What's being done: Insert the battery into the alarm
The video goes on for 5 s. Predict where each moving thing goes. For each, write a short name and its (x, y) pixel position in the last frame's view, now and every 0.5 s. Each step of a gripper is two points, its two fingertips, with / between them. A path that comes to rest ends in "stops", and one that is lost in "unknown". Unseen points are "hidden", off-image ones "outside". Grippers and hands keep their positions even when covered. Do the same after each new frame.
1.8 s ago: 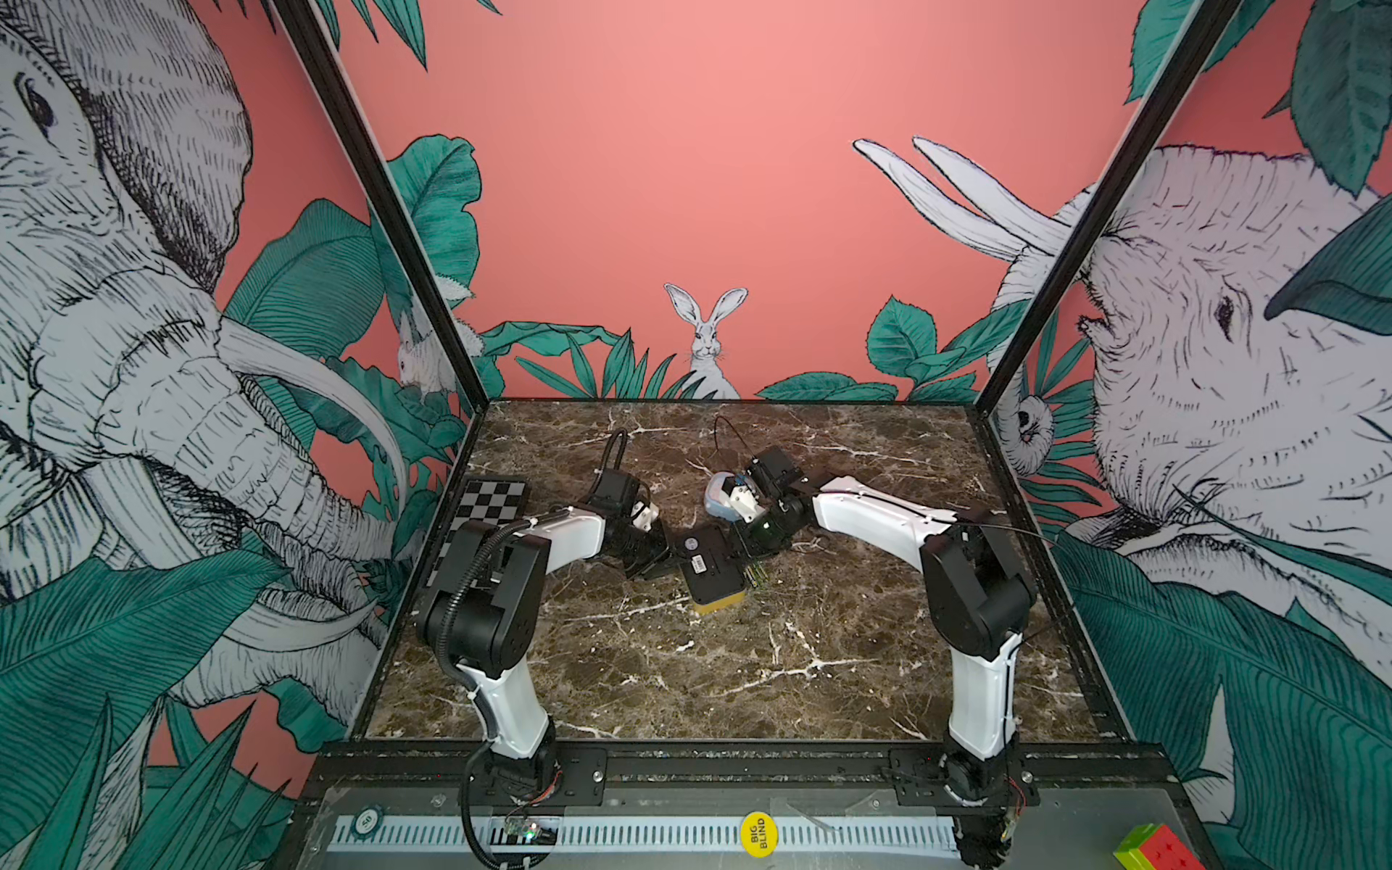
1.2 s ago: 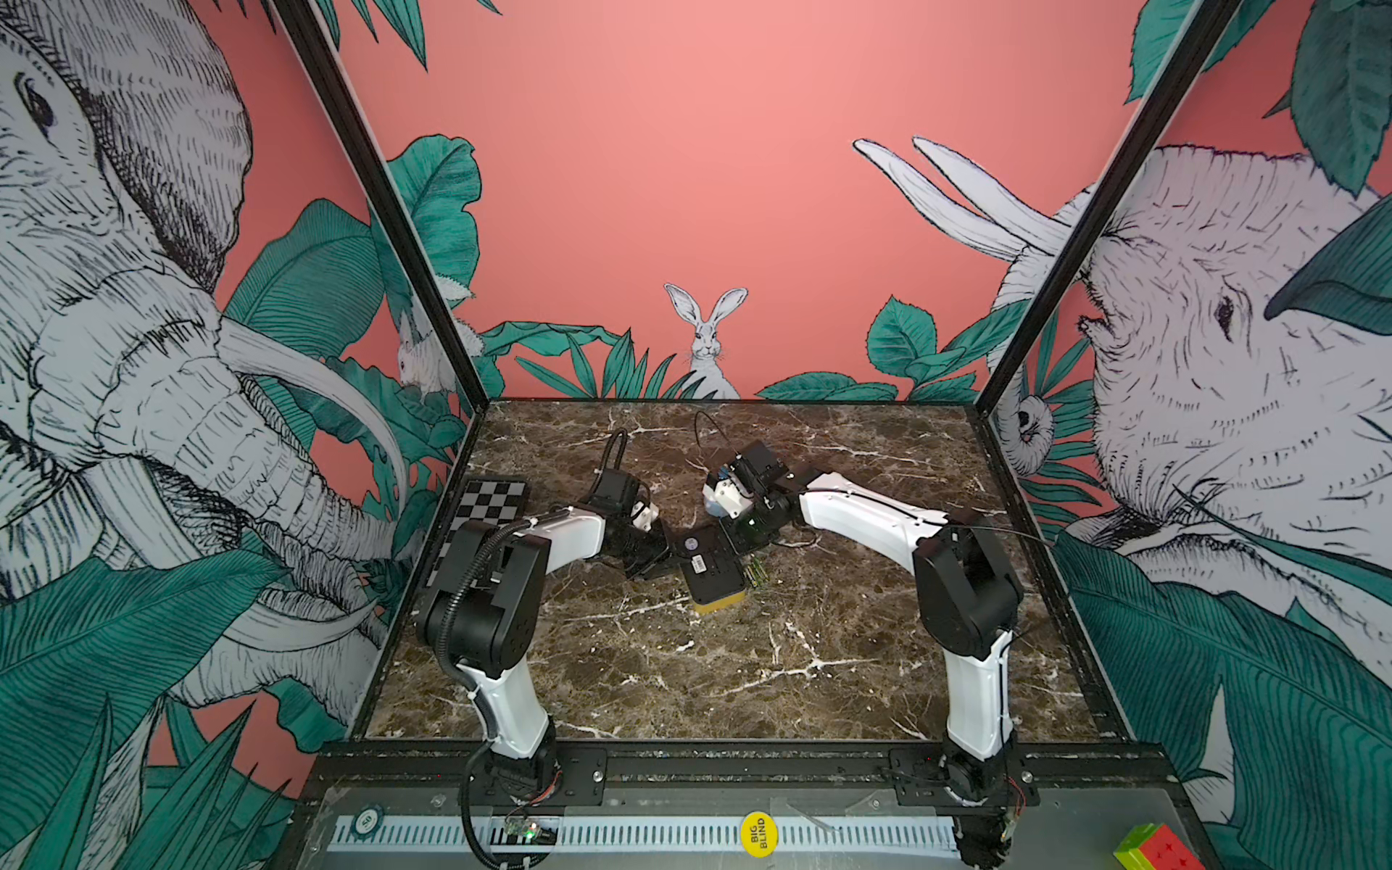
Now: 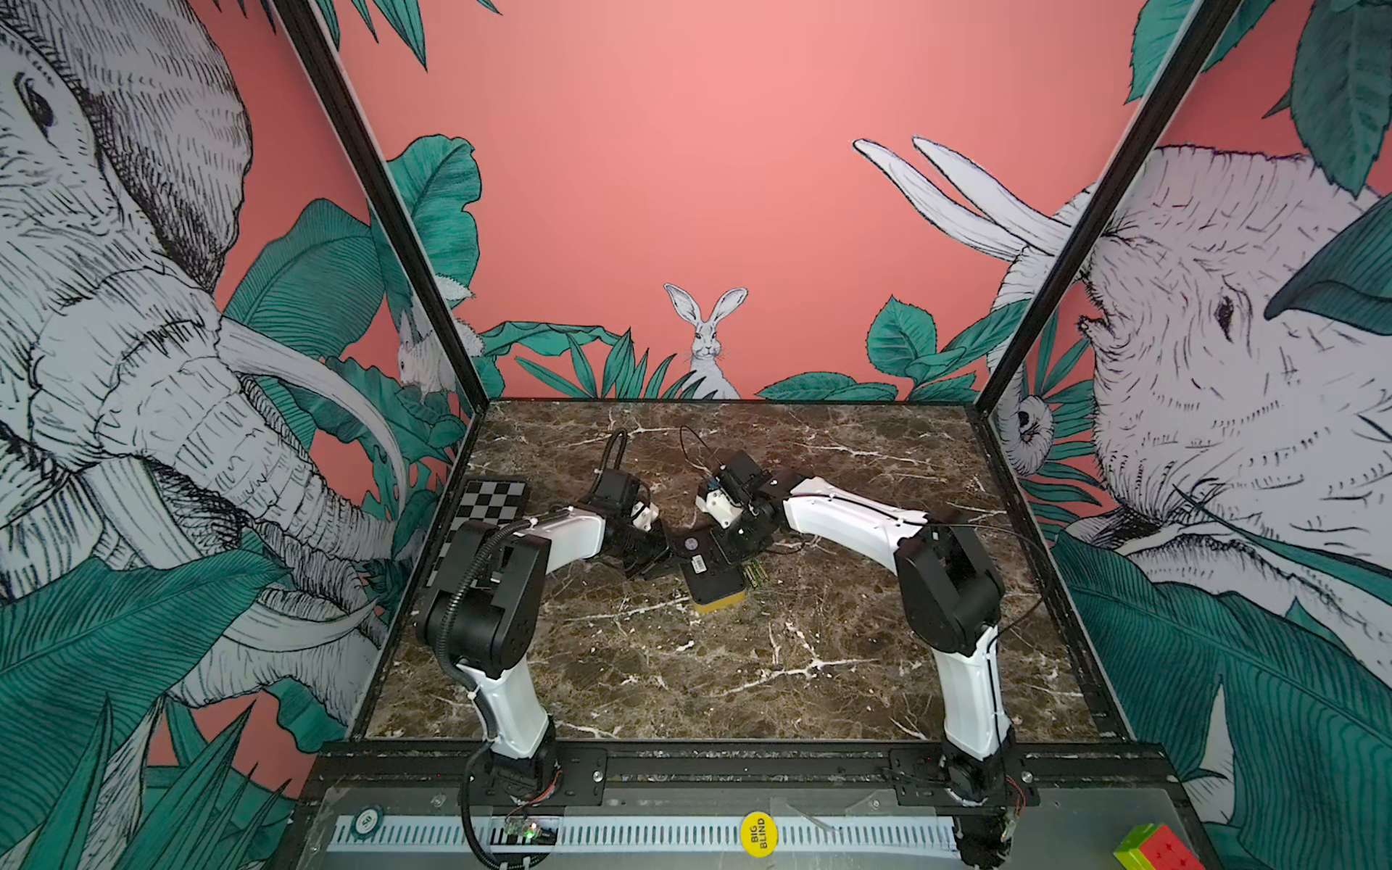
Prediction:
robot's left gripper: (679, 569)/(690, 559) (679, 569)/(690, 559) (679, 569)/(690, 560) (680, 568)/(691, 559) (678, 569)/(691, 559) (657, 550)/(675, 537) (646, 566)/(665, 552) stops
robot's right gripper: (709, 565)/(724, 558) (707, 564)/(720, 559) (709, 561)/(718, 558) (694, 566)/(701, 564) (700, 559)/(711, 555) (698, 559)/(710, 553) (698, 567)/(707, 563) (691, 566)/(700, 562) stops

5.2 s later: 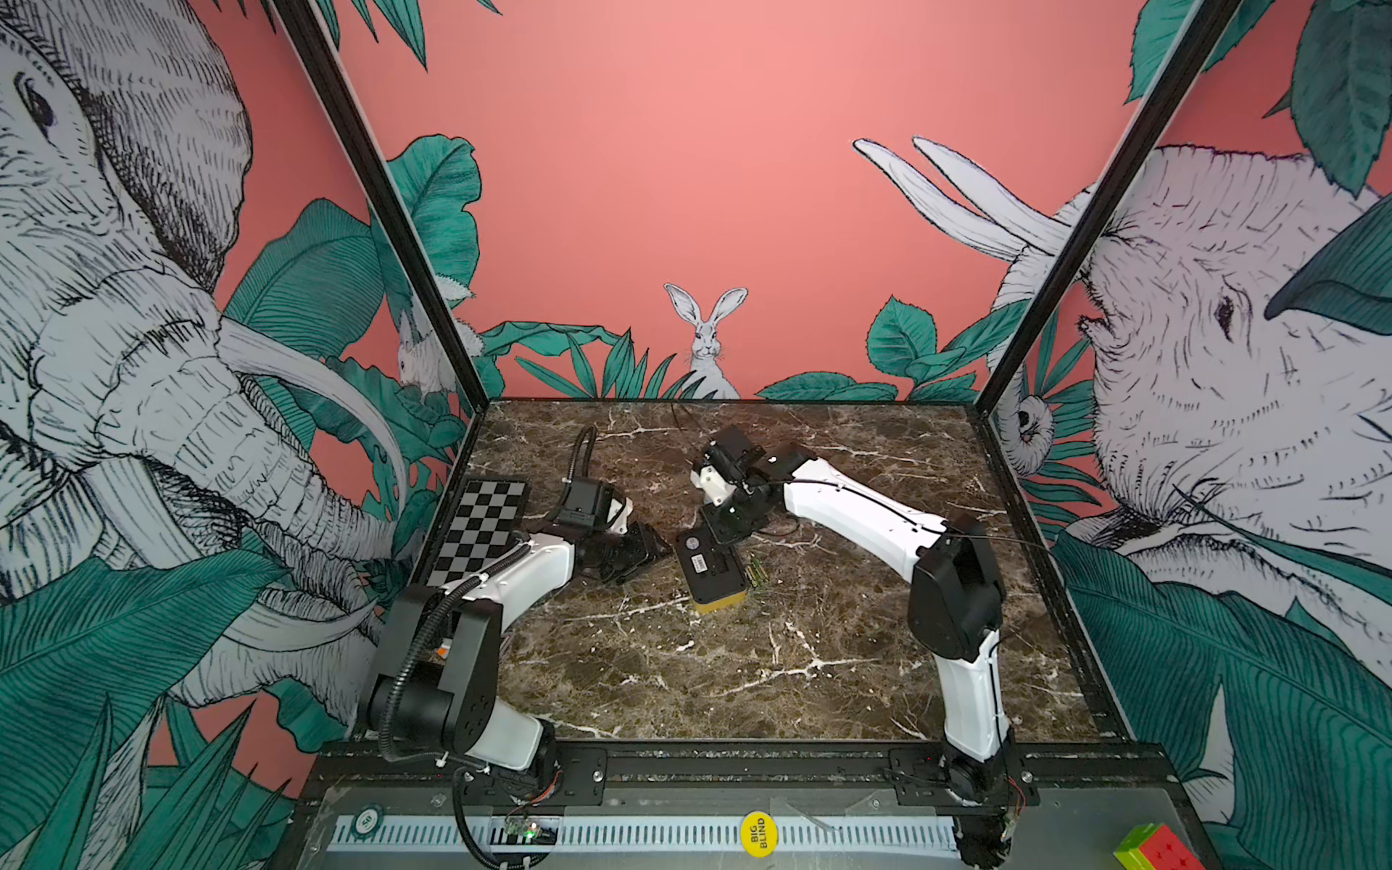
robot's right gripper: (712, 539)/(712, 539) (788, 542)/(788, 542) (791, 551)/(801, 547) (772, 538)/(783, 532) (760, 570)/(769, 566) (756, 574)/(766, 570) (755, 565)/(760, 563) (759, 551)/(762, 550) (710, 537)/(713, 536) (702, 538)/(704, 537) (709, 548)/(712, 546)

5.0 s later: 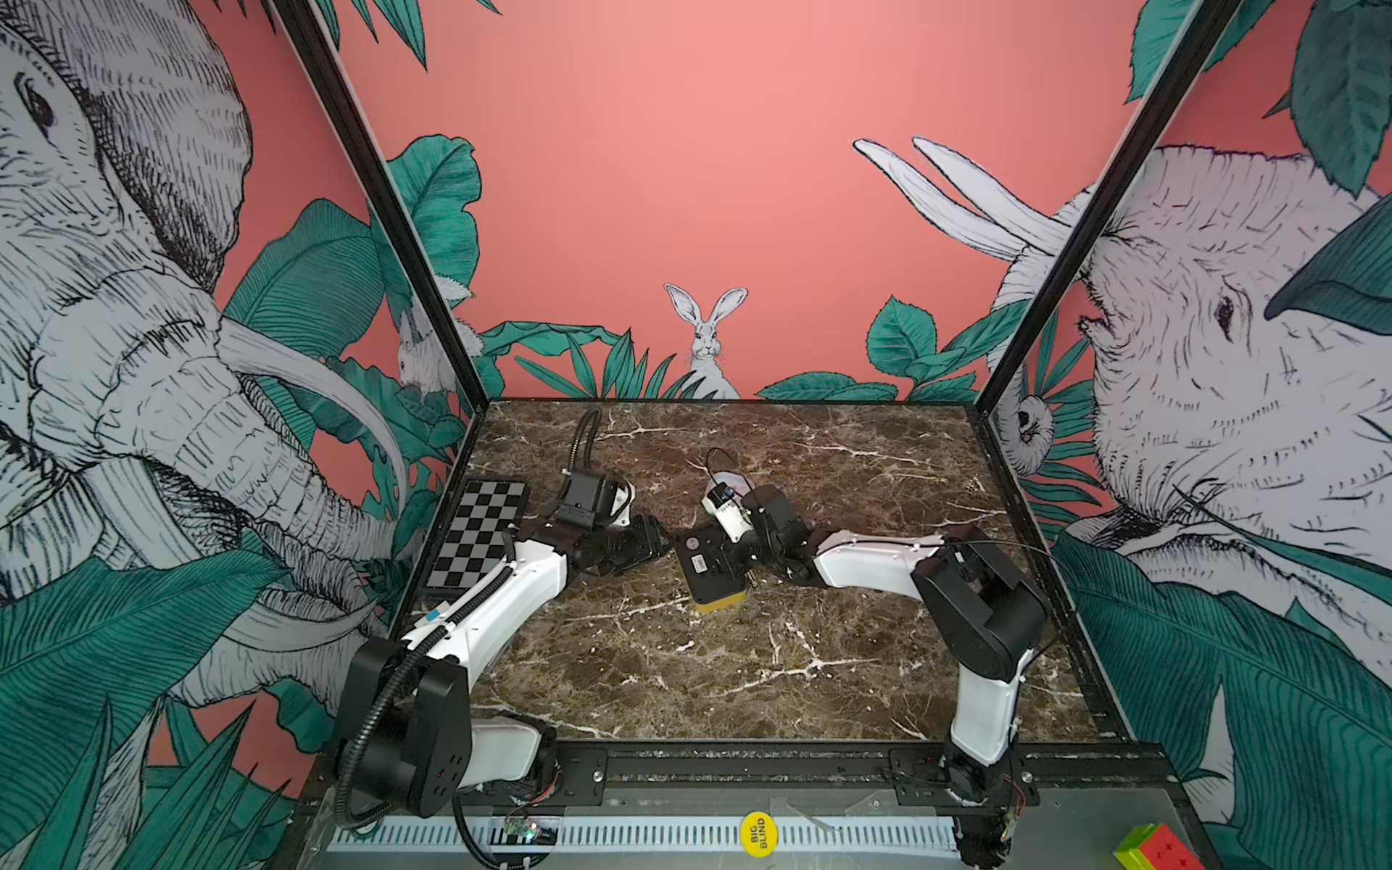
yellow and black alarm clock: (711, 568) (711, 568) (713, 568) (716, 568) (716, 568) (716, 568) (716, 568) (716, 565) (715, 561) (699, 563) (683, 564)
robot's left gripper: (650, 553)/(673, 542) (649, 554)/(672, 542) (647, 558)/(671, 546) (646, 558)/(670, 546) (657, 553)/(681, 543) (659, 553)/(688, 542) (666, 558)/(696, 545) (665, 570)/(699, 549) (684, 564)/(707, 546) (694, 550)/(706, 540) (678, 550)/(694, 541)
robot's right gripper: (709, 548)/(712, 547) (712, 554)/(714, 553) (714, 566)/(727, 556) (719, 545)/(727, 539) (734, 563)/(735, 562) (740, 556)/(746, 553) (734, 559)/(740, 558) (740, 557)/(742, 557) (738, 556)/(739, 556) (737, 556)/(738, 556) (724, 553)/(732, 554)

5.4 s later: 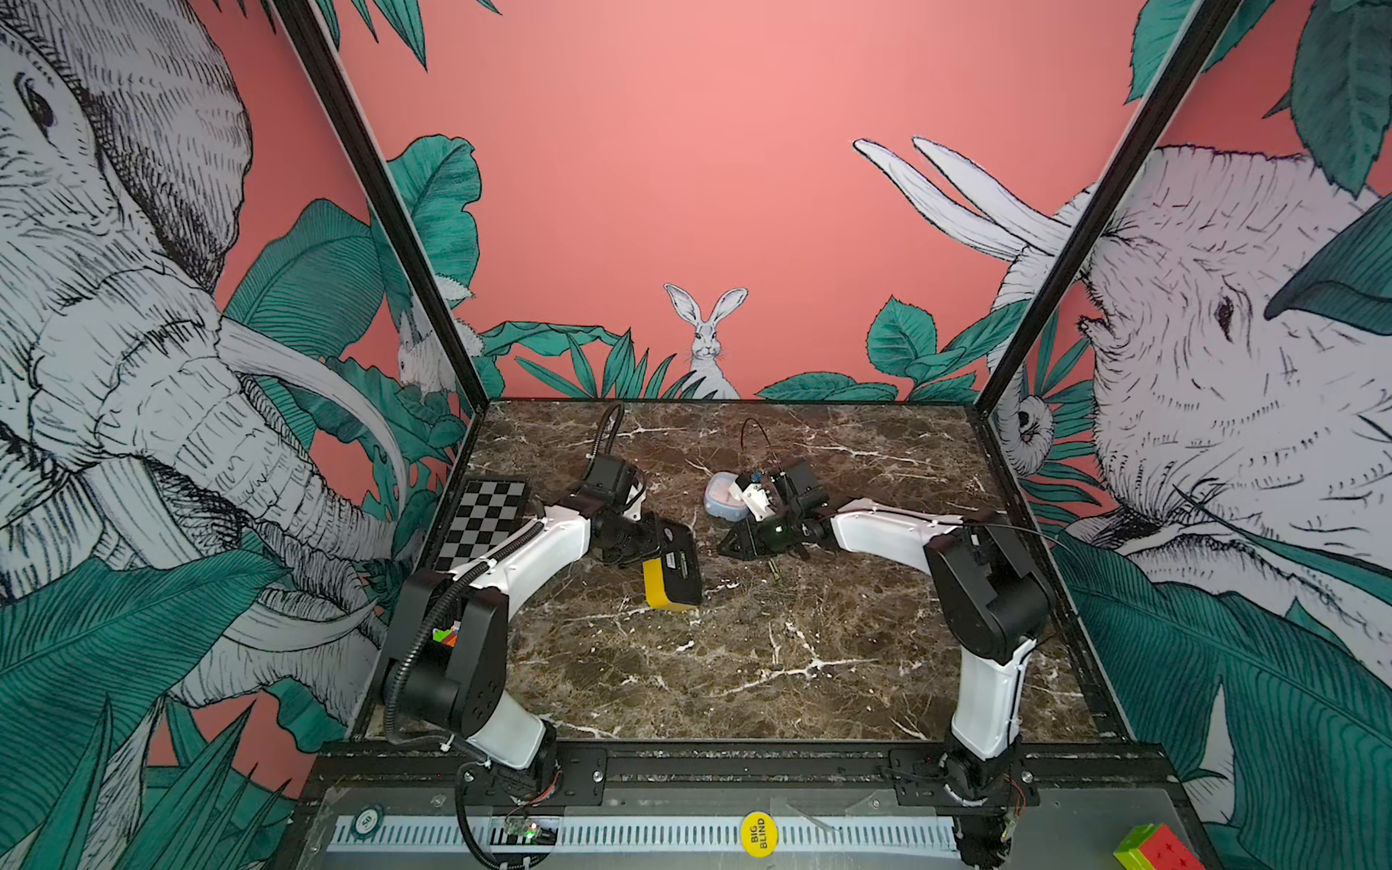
yellow and black alarm clock: (672, 565) (646, 574) (642, 579) (646, 574) (641, 573) (634, 573) (652, 575) (666, 578) (681, 575) (691, 573) (693, 574)
robot's left gripper: (652, 555)/(670, 548) (630, 551)/(652, 549) (631, 553)/(653, 555) (633, 546)/(654, 551) (638, 544)/(658, 550) (615, 543)/(637, 538) (634, 565)/(652, 557) (643, 569)/(659, 560) (656, 568)/(671, 558) (670, 567)/(684, 556) (671, 568)/(685, 556)
robot's right gripper: (718, 552)/(728, 551) (712, 567)/(722, 566) (711, 574)/(722, 572) (712, 573)/(721, 572) (712, 574)/(722, 572) (724, 597)/(736, 593) (742, 600)/(755, 595) (744, 593)/(749, 591) (744, 587)/(748, 586) (730, 548)/(733, 548) (712, 535)/(715, 535)

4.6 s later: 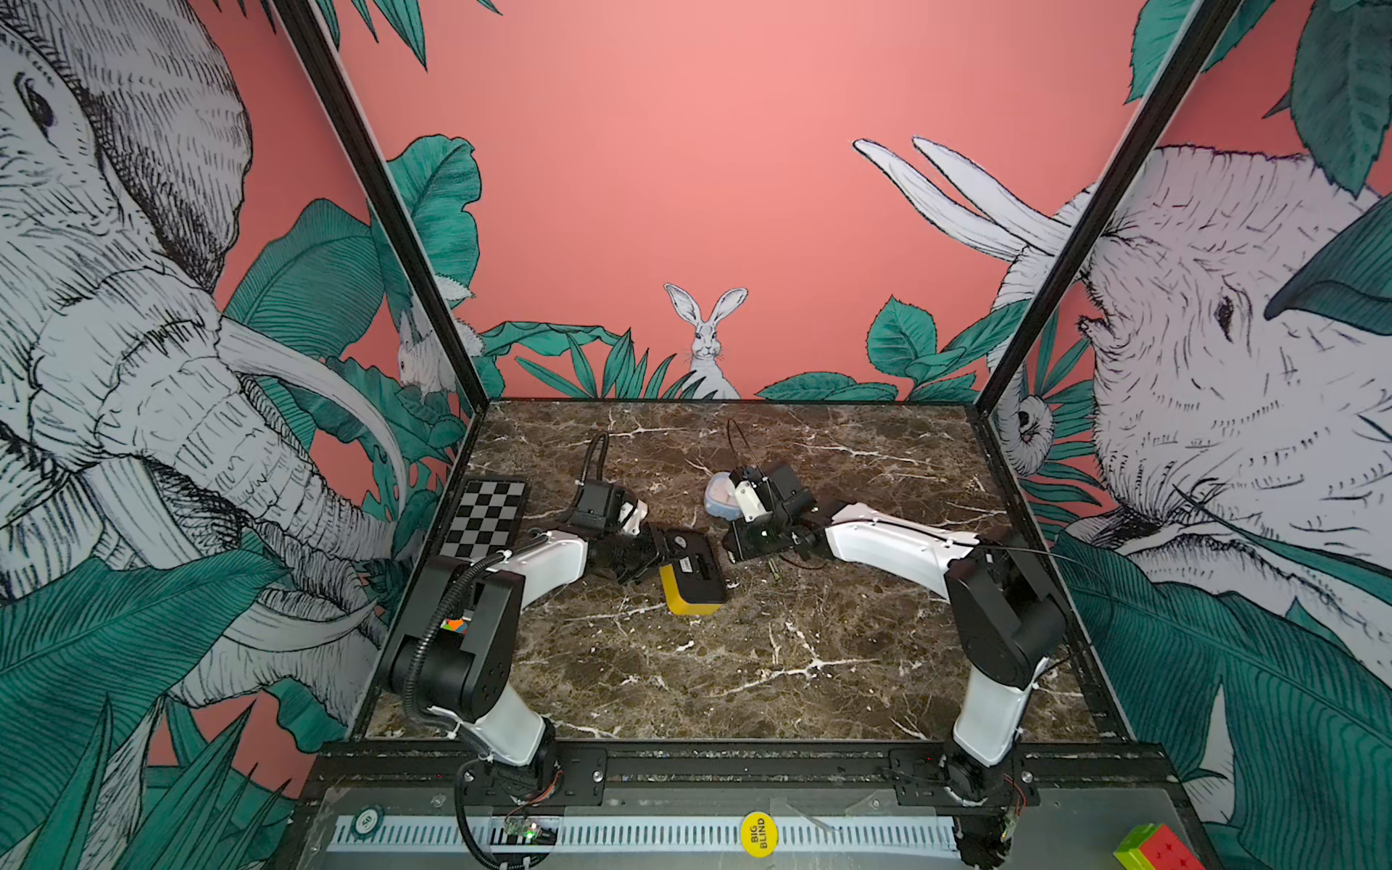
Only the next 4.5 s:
robot's left gripper: (671, 567)/(685, 555) (670, 570)/(685, 557) (659, 595)/(681, 574) (671, 604)/(691, 584) (693, 605)/(710, 585) (665, 581)/(684, 564) (650, 595)/(670, 577) stops
robot's right gripper: (723, 543)/(726, 542) (713, 538)/(716, 537) (716, 542)/(719, 542) (716, 554)/(718, 553) (709, 551)/(712, 549) (711, 559)/(714, 556) stops

